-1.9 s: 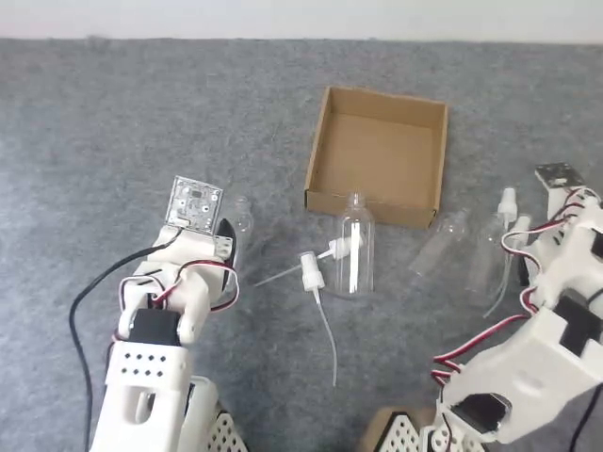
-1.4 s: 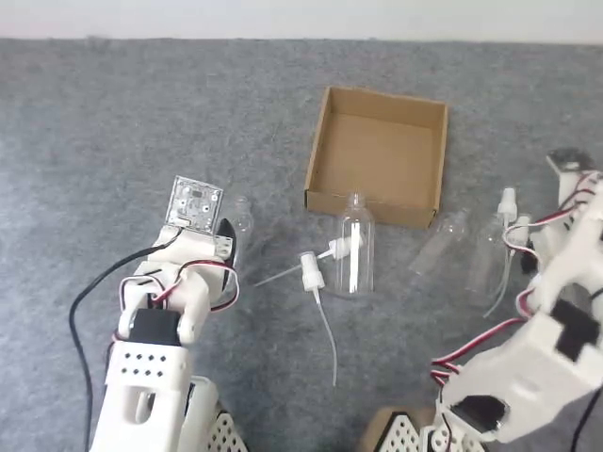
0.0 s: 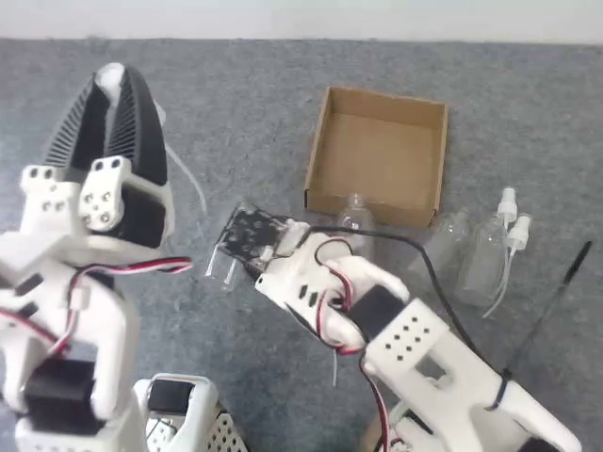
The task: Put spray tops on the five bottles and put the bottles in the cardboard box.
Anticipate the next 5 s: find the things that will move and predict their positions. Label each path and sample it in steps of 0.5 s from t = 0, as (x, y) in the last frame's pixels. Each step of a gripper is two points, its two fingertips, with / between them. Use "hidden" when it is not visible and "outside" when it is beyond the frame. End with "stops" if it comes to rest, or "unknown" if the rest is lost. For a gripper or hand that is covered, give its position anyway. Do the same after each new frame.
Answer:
clear plastic bottle: hidden (270, 247) (279, 244) (288, 242) (291, 240) (292, 240) (292, 240) (292, 241) (316, 214) (303, 162) (295, 130)
white spray top with tube: (143, 115) (181, 124) (213, 154) (244, 184) (258, 192) (267, 195) (272, 200) (274, 206) (306, 179) (295, 123) (289, 95)
left gripper: (96, 73)/(128, 67) (139, 83)/(166, 73) (182, 118)/(208, 111) (225, 154)/(250, 150) (241, 168)/(273, 167) (250, 177)/(291, 180) (240, 171)/(286, 174) (218, 155)/(267, 157) (188, 159)/(241, 160) (208, 187)/(266, 199) (223, 198)/(274, 213)
right gripper: (244, 262)/(273, 228) (244, 252)/(269, 219) (250, 251)/(275, 214) (257, 250)/(282, 209) (261, 249)/(288, 207) (265, 247)/(294, 206) (264, 242)/(294, 205) (259, 235)/(290, 205) (283, 204)/(320, 180) (275, 156)/(315, 138) (271, 124)/(310, 110)

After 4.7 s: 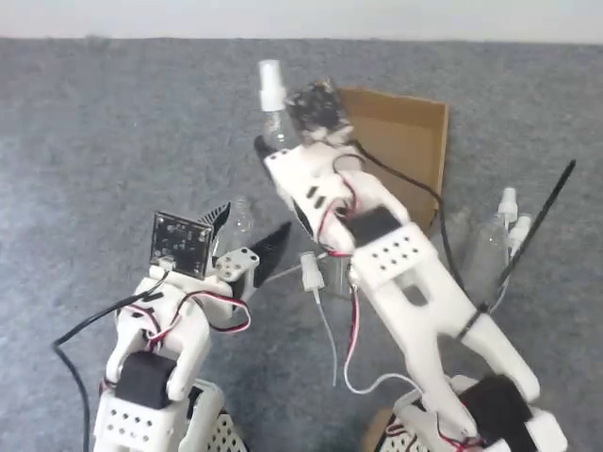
clear plastic bottle: (284, 139) (303, 123) (322, 107) (337, 98) (343, 101) (344, 105) (344, 109) hidden hidden hidden hidden
white spray top with tube: (274, 100) (300, 92) (325, 85) (343, 80) (347, 82) (346, 85) (346, 87) hidden hidden (351, 82) (351, 82)
left gripper: (230, 202)/(291, 221) (218, 195)/(263, 208) (206, 189)/(234, 194) (199, 186)/(214, 186) (199, 186)/(209, 186) stops
right gripper: (258, 137)/(298, 121) (279, 116)/(318, 103) (299, 96)/(338, 86) (317, 83)/(354, 75) (326, 82)/(361, 76) (325, 87)/(360, 81) (324, 89)/(360, 83) (328, 84)/(367, 78) (329, 79)/(372, 73) (342, 89)/(386, 83) (376, 119)/(422, 114)

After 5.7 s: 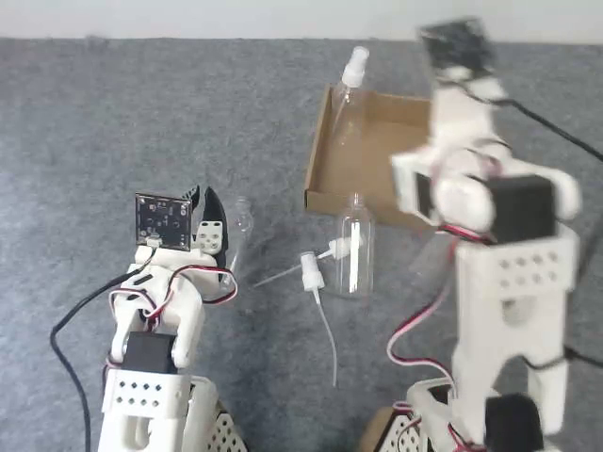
white spray top with tube: hidden (511, 256) (511, 256) (511, 256) hidden hidden hidden (301, 231) (284, 242) stops
left gripper: (199, 186)/(209, 186) (179, 202)/(187, 202) (182, 213)/(189, 213) (182, 213)/(189, 213) (182, 213)/(189, 213) (182, 213)/(189, 213) (179, 213)/(186, 213) stops
right gripper: (424, 162)/(471, 158) (556, 215)/(592, 226) (520, 222)/(550, 234) (507, 226)/(534, 235) (520, 229)/(537, 235) (515, 200)/(530, 205) (410, 192)/(425, 191) (281, 191)/(296, 185) (267, 208)/(282, 202) (264, 213)/(290, 201) (285, 190)/(312, 179)

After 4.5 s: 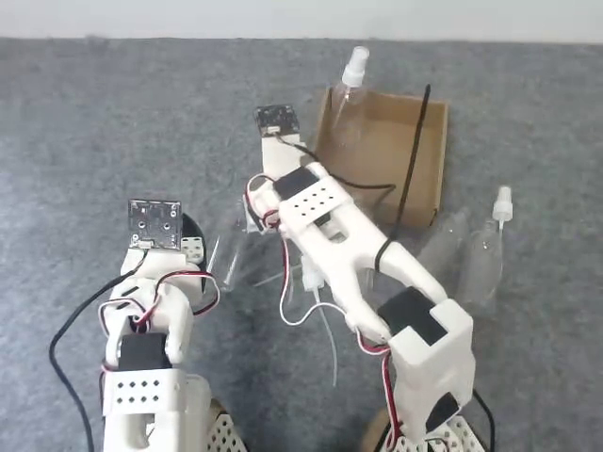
white spray top with tube: (501, 231) (501, 231) (501, 231) (501, 231) (501, 231) hidden hidden hidden (325, 265) (286, 273) (291, 274)
right gripper: (264, 213)/(290, 201) (285, 190)/(312, 179) (473, 182)/(501, 184) (503, 187)/(530, 193) (494, 196)/(519, 202) (508, 196)/(527, 202) (507, 183)/(521, 187) (421, 185)/(436, 183) (297, 224)/(312, 216) (260, 238)/(276, 229) (261, 241)/(282, 229)

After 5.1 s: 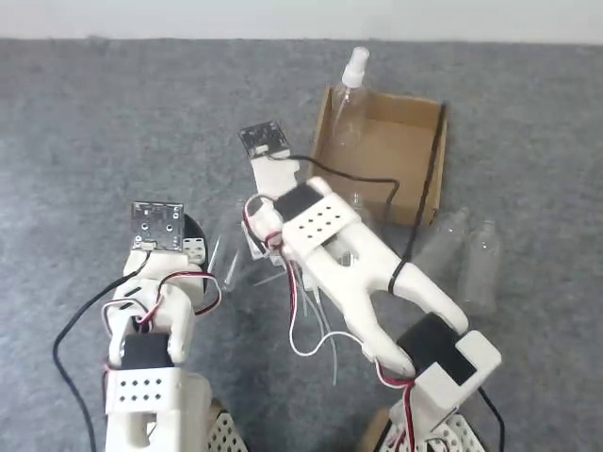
white spray top with tube: (292, 274) (292, 274) (292, 274) (292, 274) (292, 274) (292, 274) (292, 274) (292, 274) (292, 276) (292, 277) (286, 287)
left gripper: (177, 215)/(185, 215) (177, 215)/(185, 215) (177, 215)/(185, 215) (177, 215)/(185, 215) (177, 215)/(185, 215) (187, 216)/(195, 217) (236, 225)/(249, 227) (260, 231)/(283, 235) (254, 234)/(283, 235) (253, 239)/(282, 239) (258, 244)/(280, 244)
right gripper: (261, 242)/(283, 229) (357, 226)/(382, 219) (449, 249)/(481, 250) (472, 264)/(511, 270) (471, 270)/(515, 277) (470, 270)/(516, 278) (470, 270)/(516, 278) (469, 274)/(513, 281) (467, 281)/(508, 287) stops

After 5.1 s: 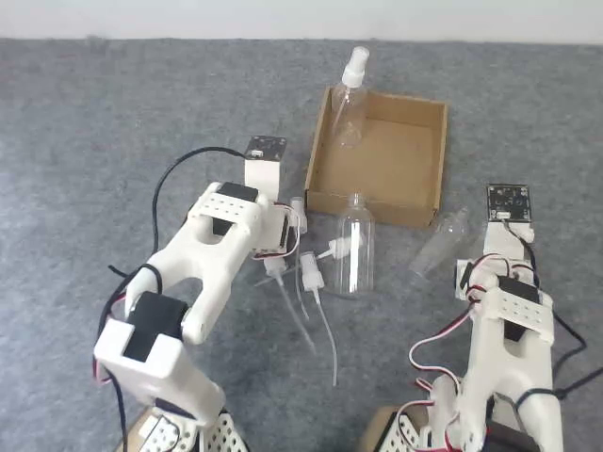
white spray top with tube: (285, 289) (262, 283) (253, 285) (251, 289) (241, 272) (226, 266) (227, 272) (228, 274) (229, 275) (229, 276) (225, 270)
left gripper: (259, 245)/(280, 245) (261, 240)/(278, 244) (261, 243)/(276, 248) (259, 246)/(274, 251) (253, 229)/(269, 234) (236, 218)/(253, 224) (237, 225)/(253, 231) (238, 228)/(254, 233) (239, 230)/(254, 236) (239, 231)/(254, 236) (233, 225)/(249, 230)
right gripper: (466, 282)/(507, 287) (466, 282)/(507, 287) (466, 282)/(507, 287) (466, 282)/(507, 287) (469, 287)/(509, 284) (522, 308)/(560, 293) (523, 308)/(562, 297) (523, 297)/(564, 289) (522, 286)/(563, 284) (516, 278)/(556, 287) (497, 256)/(535, 260)

